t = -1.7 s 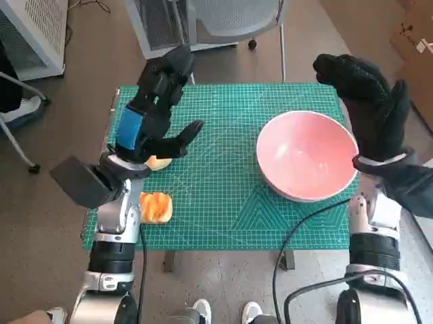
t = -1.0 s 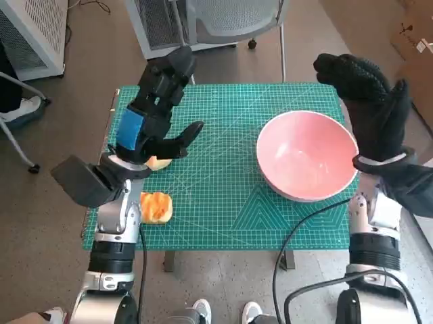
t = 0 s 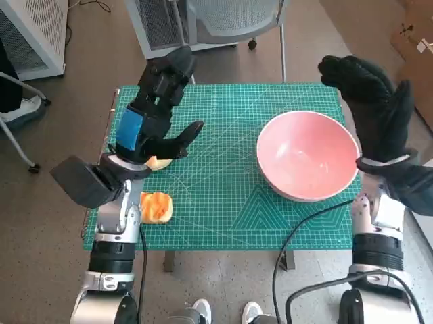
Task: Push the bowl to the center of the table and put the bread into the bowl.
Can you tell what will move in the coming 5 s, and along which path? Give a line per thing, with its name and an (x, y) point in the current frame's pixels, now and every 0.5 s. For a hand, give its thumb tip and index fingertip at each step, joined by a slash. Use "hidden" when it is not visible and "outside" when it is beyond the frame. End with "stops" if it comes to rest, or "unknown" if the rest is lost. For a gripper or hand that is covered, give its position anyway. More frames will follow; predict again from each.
pink bowl: (307, 157) (307, 157) (307, 157) (307, 157) (307, 157) (307, 157) (306, 157) (303, 157) (293, 159) (280, 161) (265, 163)
left: (202, 123)/(189, 51) (202, 123)/(189, 51) (202, 123)/(189, 52) (202, 124)/(189, 52) (200, 122)/(187, 49) (197, 122)/(184, 48) (194, 123)/(180, 49) (189, 125)/(176, 51) (186, 126)/(169, 52) (182, 127)/(163, 54) (179, 128)/(159, 56)
right: (406, 82)/(322, 63) (415, 86)/(342, 69) (424, 91)/(363, 75) (432, 96)/(383, 81) (432, 105)/(386, 101) (422, 112)/(381, 110) (407, 116)/(371, 115) (388, 117)/(354, 117) (374, 113)/(341, 114) (358, 106)/(327, 108) (341, 97)/(310, 99)

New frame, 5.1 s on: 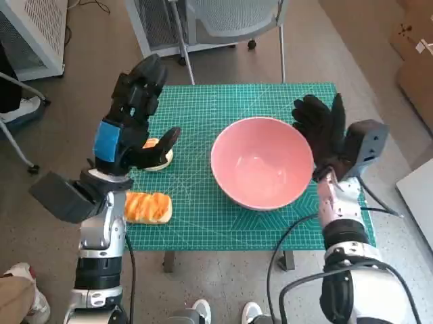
pink bowl: (262, 163) (251, 163) stops
left: (179, 128)/(158, 57) (177, 131)/(151, 59) (174, 134)/(147, 61) (174, 134)/(146, 62) (175, 134)/(146, 61) (180, 134)/(154, 59) (177, 149)/(167, 70) (153, 183)/(165, 107) (140, 210)/(158, 141) (140, 217)/(158, 155) (140, 221)/(158, 168)
right: (338, 95)/(306, 97) (323, 88)/(292, 91) (316, 86)/(285, 90) (336, 72)/(298, 73) (366, 57)/(313, 53) (411, 61)/(328, 46) (430, 73)/(333, 50) (424, 75)/(329, 52) (413, 76)/(322, 56) (413, 76)/(322, 56) (416, 74)/(324, 54)

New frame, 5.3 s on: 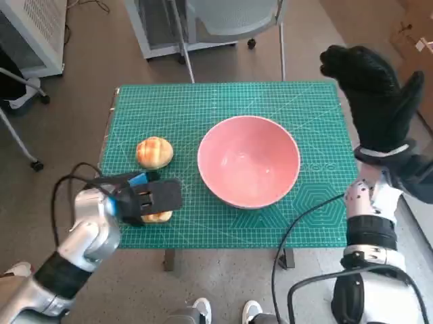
long striped bread: (145, 207) (147, 192) (149, 193) (154, 201) (168, 186) (209, 159) (245, 139) (256, 148) (256, 161) (253, 165) (250, 168)
round bread bun: (155, 154) (154, 144) (154, 144) (154, 144) (154, 144) hidden hidden (154, 144) (154, 145) (154, 148) (154, 150)
left: (141, 223)/(158, 175) (147, 205)/(157, 167) (148, 208)/(157, 170) (147, 215)/(163, 176) (161, 201)/(179, 163) (201, 176)/(221, 137) (236, 156)/(259, 117) (246, 163)/(275, 125) (236, 165)/(269, 123) (212, 153)/(245, 95) (189, 141)/(222, 67)
right: (419, 73)/(325, 52) (416, 76)/(323, 55) (419, 75)/(325, 53) (419, 75)/(325, 53) (419, 76)/(326, 54) (423, 76)/(328, 54) (427, 78)/(331, 55) (432, 85)/(337, 59) (432, 93)/(342, 61) (431, 90)/(339, 61) (431, 87)/(336, 62)

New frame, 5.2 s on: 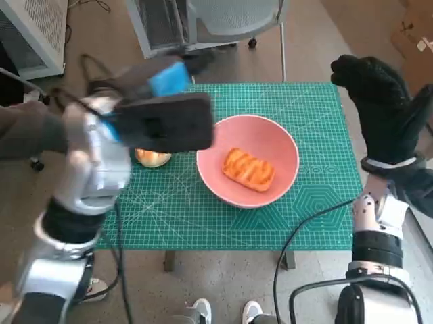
round bread bun: (154, 151) (156, 151) (156, 151) (156, 151) (156, 151) hidden hidden hidden hidden (154, 123) (177, 112)
left: (179, 136)/(212, 55) (147, 144)/(175, 64) (137, 152)/(153, 85) (142, 158)/(154, 103) (151, 165)/(161, 118) (155, 168)/(164, 127) (155, 169)/(164, 133) (154, 170)/(163, 140) (151, 161)/(162, 132) (152, 141)/(167, 110) (174, 131)/(194, 97)
right: (430, 86)/(335, 62) (424, 86)/(331, 63) (419, 85)/(328, 63) (416, 83)/(325, 63) (416, 81)/(324, 62) (417, 80)/(325, 61) (420, 79)/(327, 59) (424, 79)/(329, 58) (421, 80)/(327, 59) (417, 80)/(325, 61) (414, 81)/(323, 62)

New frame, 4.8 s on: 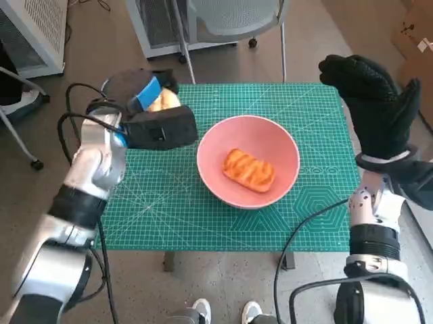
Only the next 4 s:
round bread bun: (159, 106) (204, 121) (240, 134) (242, 141) (251, 144) stops
left: (157, 126)/(175, 90) (198, 140)/(223, 108) (231, 153)/(261, 123) (229, 158)/(265, 123) (226, 159)/(270, 109) (239, 129)/(254, 66) (234, 109)/(229, 40) (210, 104)/(209, 29) (186, 99)/(189, 19)
right: (415, 80)/(323, 62) (414, 81)/(322, 63) (414, 82)/(321, 63) (420, 83)/(325, 63) (424, 81)/(328, 61) (424, 80)/(327, 59) (421, 76)/(325, 56) (417, 71)/(322, 51) (412, 65)/(318, 47)

